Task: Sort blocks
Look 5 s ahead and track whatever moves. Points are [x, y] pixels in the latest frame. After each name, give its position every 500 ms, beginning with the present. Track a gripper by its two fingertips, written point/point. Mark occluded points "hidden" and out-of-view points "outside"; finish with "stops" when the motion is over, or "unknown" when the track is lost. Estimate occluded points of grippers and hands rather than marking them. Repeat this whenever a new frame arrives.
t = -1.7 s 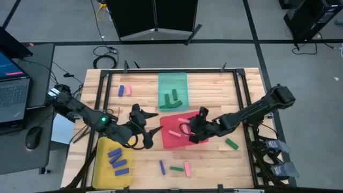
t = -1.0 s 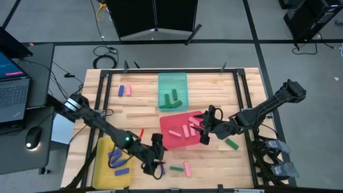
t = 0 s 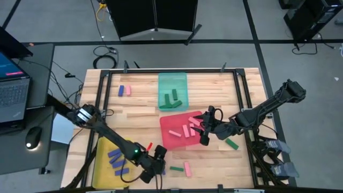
blue block: [162, 167] hidden hidden hidden hidden hidden [120, 168] stops
robot's left gripper: [165, 162]/[160, 172] [165, 162]/[161, 171] [161, 164]/[160, 166] [133, 153]/[133, 156] [116, 155]/[117, 158] [129, 149]/[131, 159] [157, 132]/[160, 141] [167, 126]/[171, 135] [168, 126]/[172, 135] [168, 126]/[172, 134] [174, 127]/[178, 136]
robot's right gripper: [191, 127]/[193, 118] [190, 127]/[193, 118] [191, 127]/[193, 118] [191, 130]/[193, 120] [191, 132]/[193, 122] [195, 142]/[195, 132] [216, 140]/[219, 131] [229, 143]/[233, 136] [229, 146]/[233, 139] [229, 144]/[231, 140] [214, 138]/[216, 135]

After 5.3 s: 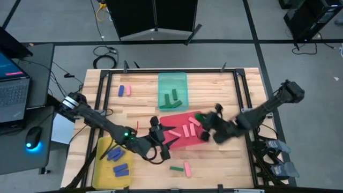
green block: [201, 118] [181, 85] [180, 88] [180, 91] stops
green block: [176, 169] [176, 169] [176, 169] [176, 169] [176, 169] [177, 168] [177, 168] [176, 161] [171, 125] [170, 97] [169, 92]
robot's left gripper: [176, 128]/[179, 138] [168, 134]/[171, 144] [166, 133]/[170, 142] [170, 141]/[173, 151] [175, 158]/[174, 168] [173, 165]/[172, 174] [174, 164]/[173, 173] [174, 167]/[173, 170] [170, 131]/[171, 133] [166, 97]/[168, 98] [163, 92]/[169, 98]
robot's right gripper: [197, 119]/[199, 115] [176, 87]/[178, 84] [171, 84]/[175, 78] [187, 89]/[188, 81] [196, 114]/[195, 104] [194, 116]/[194, 106] [194, 116]/[194, 106] [195, 117]/[194, 107] [192, 129]/[191, 118] [189, 138]/[189, 128] [185, 150]/[185, 140]

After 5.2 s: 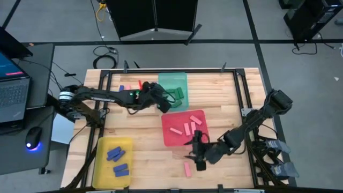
pink block: [188, 169] [188, 169] hidden hidden hidden hidden hidden [178, 123] [178, 119] stops
robot's left gripper: [162, 90]/[168, 96] [151, 95]/[157, 100] [153, 100]/[158, 105] [153, 102]/[159, 107] [153, 102]/[158, 107] [153, 102]/[159, 107] [153, 102]/[158, 107] [150, 99]/[156, 104] [135, 91]/[141, 93] [123, 87]/[130, 88] [116, 89]/[124, 89]
robot's right gripper: [185, 156]/[184, 145] [190, 171]/[182, 164] [193, 173]/[184, 169] [191, 173]/[182, 171] [191, 173]/[185, 171] [188, 171]/[185, 169] [181, 150]/[178, 147] [181, 127]/[179, 120] [181, 122]/[179, 111] [195, 117]/[194, 106] [198, 122]/[197, 112]

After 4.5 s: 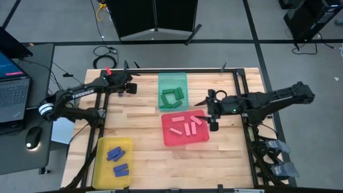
robot's left gripper: [123, 87]/[130, 88] [116, 89]/[124, 89] [117, 92]/[124, 93] [117, 92]/[124, 94] [119, 91]/[126, 92] [119, 91]/[126, 92] [119, 92]/[124, 93] [119, 93]/[123, 94] [120, 93]/[123, 94] [120, 91]/[123, 92] [119, 94]/[121, 95]
robot's right gripper: [195, 117]/[194, 106] [198, 122]/[197, 112] [197, 126]/[196, 116] stops

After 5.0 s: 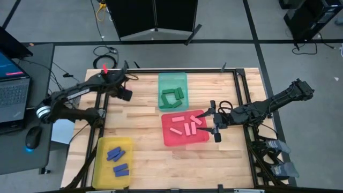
blue block: hidden hidden hidden [110, 160] [108, 167] stops
robot's left gripper: [119, 94]/[121, 95] [120, 116]/[123, 117] [111, 142]/[113, 145] [110, 157]/[112, 160] [117, 151]/[121, 159] [131, 110]/[135, 121] [120, 93]/[123, 102] [116, 87]/[121, 93] [113, 87]/[118, 90] [129, 85]/[133, 88] [127, 80]/[127, 80]
robot's right gripper: [197, 128]/[195, 118] [196, 127]/[195, 117] [196, 125]/[195, 114] [195, 123]/[195, 113] [176, 110]/[179, 101] [140, 98]/[144, 90] [126, 97]/[130, 91] [128, 93]/[133, 88] [128, 83]/[133, 77] [149, 78]/[155, 72] [165, 87]/[171, 81]

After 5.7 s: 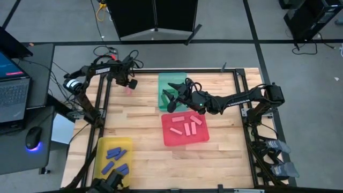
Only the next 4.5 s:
robot's left gripper: [124, 86]/[124, 86] [127, 87]/[127, 87] [127, 92]/[127, 92] [124, 86]/[124, 86] [127, 86]/[127, 86] [127, 87]/[127, 87] [127, 86]/[127, 86] [141, 77]/[141, 77] [137, 80]/[137, 80] [135, 83]/[135, 83]
robot's right gripper: [163, 90]/[168, 84] [163, 91]/[168, 85] [162, 93]/[167, 86] [162, 96]/[167, 89] [162, 98]/[166, 91] [161, 99]/[166, 92] [161, 100]/[166, 93] [161, 100]/[166, 92] [161, 106]/[165, 97] [161, 109]/[165, 101]

